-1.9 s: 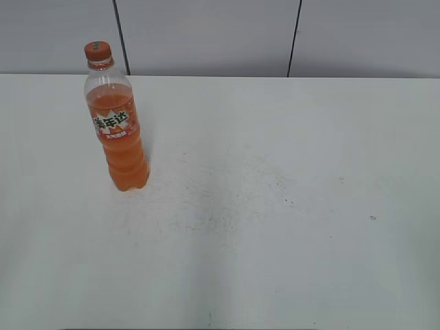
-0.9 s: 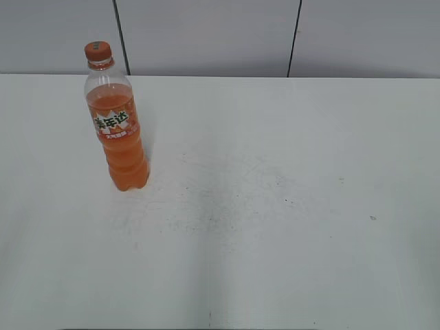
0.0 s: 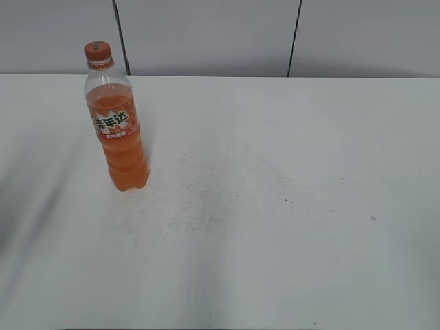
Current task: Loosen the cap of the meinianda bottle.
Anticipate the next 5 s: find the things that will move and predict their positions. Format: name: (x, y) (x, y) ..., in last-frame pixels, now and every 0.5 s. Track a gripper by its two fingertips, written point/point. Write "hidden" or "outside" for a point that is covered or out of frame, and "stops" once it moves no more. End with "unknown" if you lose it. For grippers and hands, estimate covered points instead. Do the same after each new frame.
orange soda bottle: (117, 124) (117, 124) (117, 124) (118, 124) (119, 124) (121, 123) (128, 123) (138, 123) (171, 125) (212, 140) (223, 149)
orange bottle cap: (98, 51) (98, 51) (98, 51) (100, 51) (104, 50) (107, 50) (118, 48) (130, 47) (166, 48) (211, 65) (223, 76)
left gripper: outside (74, 140)/(22, 110) (93, 139)/(64, 105) (110, 144)/(89, 111) (127, 149)/(111, 119) (144, 155)/(133, 128) (154, 157)/(146, 130) (164, 157)/(156, 130) (198, 162)/(191, 134) (237, 178)/(231, 148) (247, 186)/(241, 155)

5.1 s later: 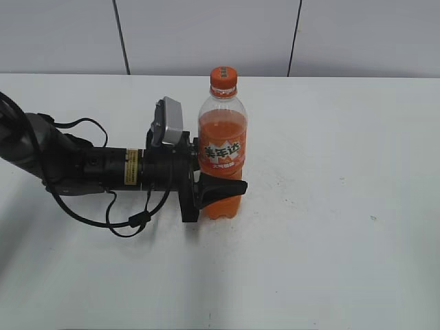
right gripper: outside outside outside outside outside outside outside (243, 36)/(293, 49) (211, 56)/(263, 68) (198, 69)/(251, 81) (195, 78)/(247, 88)

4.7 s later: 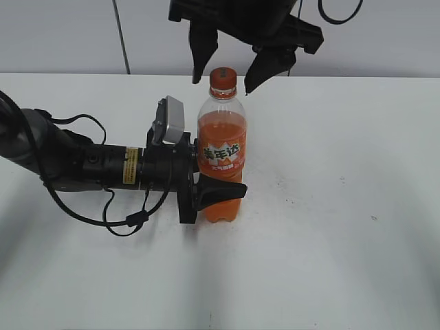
orange bottle cap: (223, 78) (223, 78) (223, 78) (223, 78) (223, 78) (223, 78) (222, 78) (221, 79) (221, 81) (223, 72) (269, 39)
right gripper: (195, 82)/(247, 93) (195, 74)/(247, 85) (194, 73)/(245, 83) (194, 74)/(243, 84) (193, 74)/(240, 84) (199, 81)/(239, 88) (204, 87)/(238, 89) (210, 91)/(233, 84) (216, 97)/(226, 80) (219, 89)/(227, 71) (258, 52)/(280, 38)

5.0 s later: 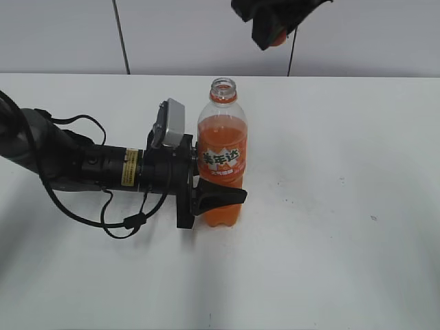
orange bottle cap: (274, 36) (389, 102) (391, 145) (393, 188) (393, 215) (386, 222) stops
left gripper: (246, 196)/(241, 164) (246, 196)/(241, 164) (246, 196)/(241, 164) (246, 196)/(241, 164) (246, 196)/(241, 164) (246, 196)/(241, 164) (248, 200)/(243, 155) (251, 174)/(246, 123) (246, 103)/(238, 48) outside (76, 85)/(70, 55)
right gripper: (262, 48)/(285, 35) (374, 110)/(402, 106) (378, 151)/(404, 150) (381, 192)/(406, 194) (382, 219)/(407, 221) (373, 202)/(409, 208) (372, 166)/(412, 174) (382, 132)/(422, 139) (399, 105)/(439, 112) (419, 101)/(439, 108) (429, 107)/(439, 113)

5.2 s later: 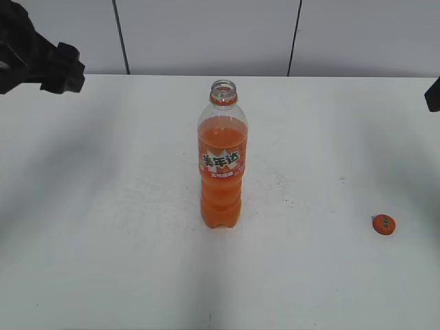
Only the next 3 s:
left gripper: (76, 85)/(70, 55) (19, 153)/(14, 134) outside outside outside outside outside

